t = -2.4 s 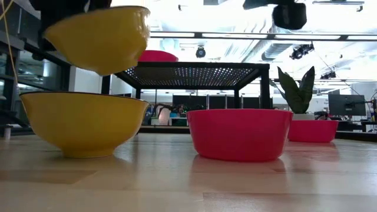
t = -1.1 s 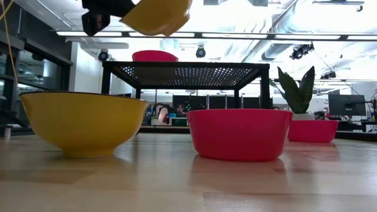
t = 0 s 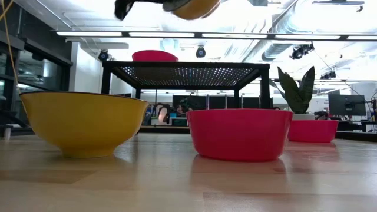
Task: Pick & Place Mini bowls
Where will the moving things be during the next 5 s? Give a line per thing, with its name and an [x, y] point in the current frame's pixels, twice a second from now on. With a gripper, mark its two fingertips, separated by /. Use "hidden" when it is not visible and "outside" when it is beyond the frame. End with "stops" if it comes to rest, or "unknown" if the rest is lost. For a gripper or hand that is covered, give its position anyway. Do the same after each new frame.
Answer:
yellow bowl: [192, 0] [204, 2] [203, 2] [201, 2] [203, 3] [204, 4] [211, 5] [220, 7] [225, 17] [230, 27] [220, 32]
robot's right gripper: outside outside outside outside outside outside/[226, 3] [227, 8]/[228, 8] [230, 11]/[231, 11] [232, 23]/[232, 23] [234, 39]/[235, 39] [227, 41]/[227, 41]

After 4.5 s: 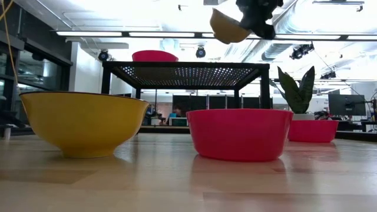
yellow bowl: [230, 27] [220, 32] [213, 45] [213, 50] [213, 52] [212, 50] [213, 50] [217, 49] [228, 49] [223, 51] [220, 54]
robot's right gripper: [234, 39]/[235, 39] [227, 41]/[227, 41] [222, 54]/[222, 54] [227, 60]/[227, 61] [228, 61]/[228, 61] [227, 59]/[227, 59] [227, 59]/[227, 59] [229, 56]/[229, 56] [240, 56]/[241, 56] [236, 62]/[236, 62] [236, 64]/[236, 64]

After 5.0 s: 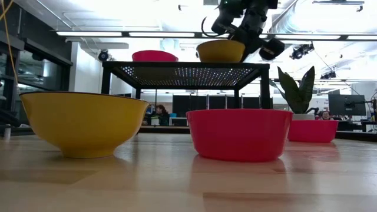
yellow bowl: [220, 54] [219, 52] [211, 57] [215, 56] stops
robot's left gripper: outside outside outside outside outside outside outside [110, 6]/outside [105, 4]/outside [88, 19]/[87, 9] [65, 55]/[64, 46]
robot's right gripper: [236, 64]/[236, 64] [236, 62]/[236, 62] [227, 68]/[227, 68] [233, 68]/[234, 69] [231, 67]/[238, 70] [233, 50]/[241, 55] [245, 24]/[251, 31] [269, 8]/[272, 16] outside/[283, 7] outside outside

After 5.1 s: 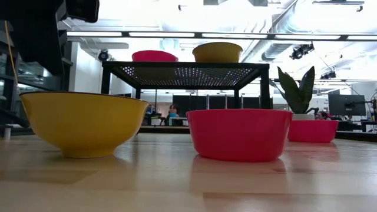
yellow bowl: [84, 122] [84, 122] [84, 122] [84, 122] [85, 110] [87, 90] [92, 70] [113, 48] [133, 26] [151, 23] [151, 25]
robot's left gripper: [64, 61]/[63, 53] [60, 71]/[59, 63] [52, 87]/[60, 72] [59, 108]/[70, 96] [56, 116]/[63, 109] [62, 111]/[62, 111] [109, 71]/[109, 70] [148, 30]/[149, 30] [137, 36]/[137, 35] [145, 39]/[145, 38] [146, 38]/[146, 37]
robot's right gripper: outside outside/[314, 3] outside/[332, 11] outside/[333, 6] outside/[332, 5] outside/[329, 6] outside outside outside outside outside

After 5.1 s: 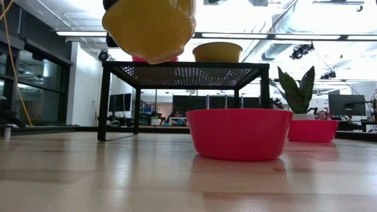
yellow bowl: [150, 25] [157, 21] [161, 21] [180, 28] [198, 19] [214, 6] [221, 8] [223, 12] [220, 30] [213, 40] [212, 44]
robot's left gripper: [146, 38]/[146, 38] [152, 32]/[152, 32] [153, 30]/[154, 30] [162, 33]/[164, 26] [176, 20]/[178, 13] outside outside outside outside outside outside
robot's right gripper: outside [218, 6]/[202, 0] [209, 6]/[207, 5] [222, 17]/[222, 17] [234, 3]/[234, 3] outside outside outside [221, 19]/[221, 19] [212, 30]/[212, 30] [210, 36]/[210, 36]

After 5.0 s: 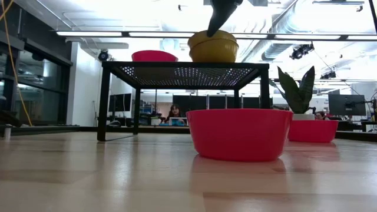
yellow bowl: [212, 44] [217, 51] [217, 51] [217, 51] [217, 51] stops
robot's right gripper: [210, 36]/[210, 36] [217, 44]/[217, 44] [217, 44]/[216, 45] [210, 31]/[210, 33] [222, 24]/[223, 24] [218, 15]/[218, 15] [220, 30]/[220, 30] [221, 39]/[221, 39] [223, 19]/[223, 19] [275, 20]/[275, 20] [323, 52]/[323, 52]

